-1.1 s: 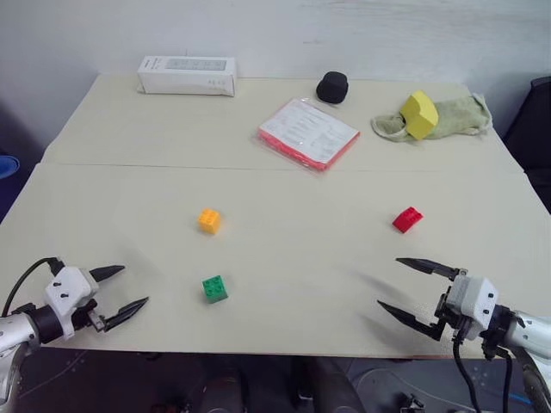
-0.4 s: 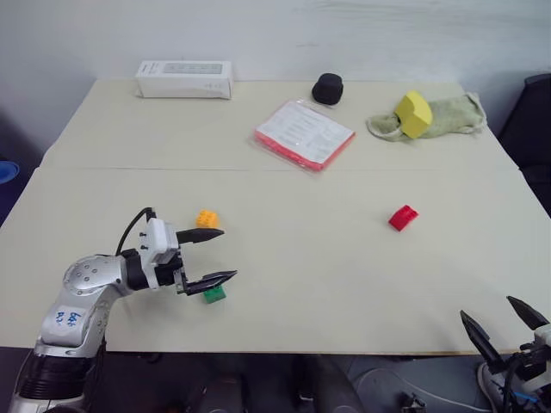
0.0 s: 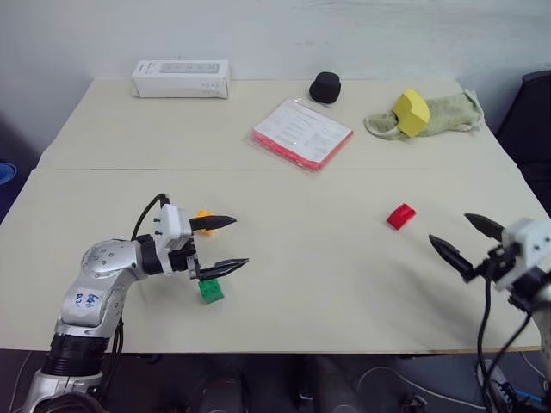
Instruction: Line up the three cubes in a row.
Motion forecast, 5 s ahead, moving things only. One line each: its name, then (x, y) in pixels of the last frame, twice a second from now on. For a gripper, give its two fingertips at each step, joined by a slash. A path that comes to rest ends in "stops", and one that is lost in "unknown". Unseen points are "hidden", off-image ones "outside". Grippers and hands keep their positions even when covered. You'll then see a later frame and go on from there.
red toy brick: (403, 218) (403, 218) (365, 228) (352, 255) (351, 260) (350, 263) (350, 263) (351, 263) (354, 263) stops
green toy brick: (212, 289) (212, 289) (212, 289) (212, 289) (212, 289) (212, 289) (211, 289) (218, 284) (276, 269) (299, 264) (299, 264)
left gripper: (237, 220)/(249, 259) (237, 224)/(251, 262) (235, 225)/(249, 262) (189, 243)/(206, 277) (133, 268)/(154, 296) (111, 283)/(134, 310) (207, 268)/(220, 301) (232, 273)/(237, 290) (289, 262)/(292, 279) (288, 254)/(291, 276) (218, 246)/(229, 276)
right gripper: (464, 214)/(429, 235) (413, 203)/(390, 219) (362, 219)/(356, 237) (355, 250)/(353, 280) (363, 261)/(363, 303) (369, 268)/(370, 320) (366, 264)/(364, 315) (371, 265)/(364, 313) (385, 263)/(374, 311) (390, 258)/(376, 305) (385, 246)/(369, 292)

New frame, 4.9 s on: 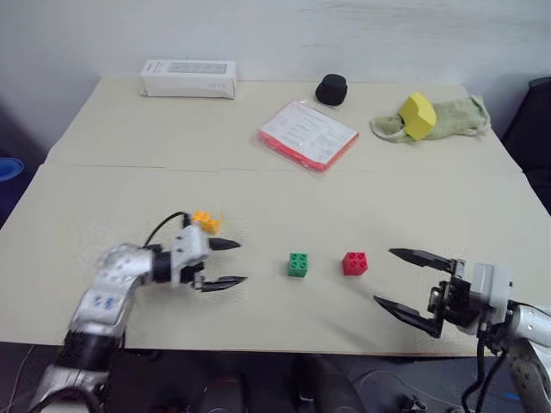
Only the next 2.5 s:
orange toy brick: (211, 219) (211, 219) (211, 219) (215, 220) (235, 268) (239, 263)
left gripper: (241, 245)/(247, 278) (126, 248)/(158, 269) (191, 203)/(225, 212) (207, 211)/(229, 215) (249, 259)/(246, 279) (253, 256)/(251, 274)
right gripper: (388, 250)/(373, 296) (372, 229)/(356, 278) (368, 228)/(350, 274) (371, 231)/(350, 276) (373, 230)/(356, 275) (376, 242)/(360, 286)

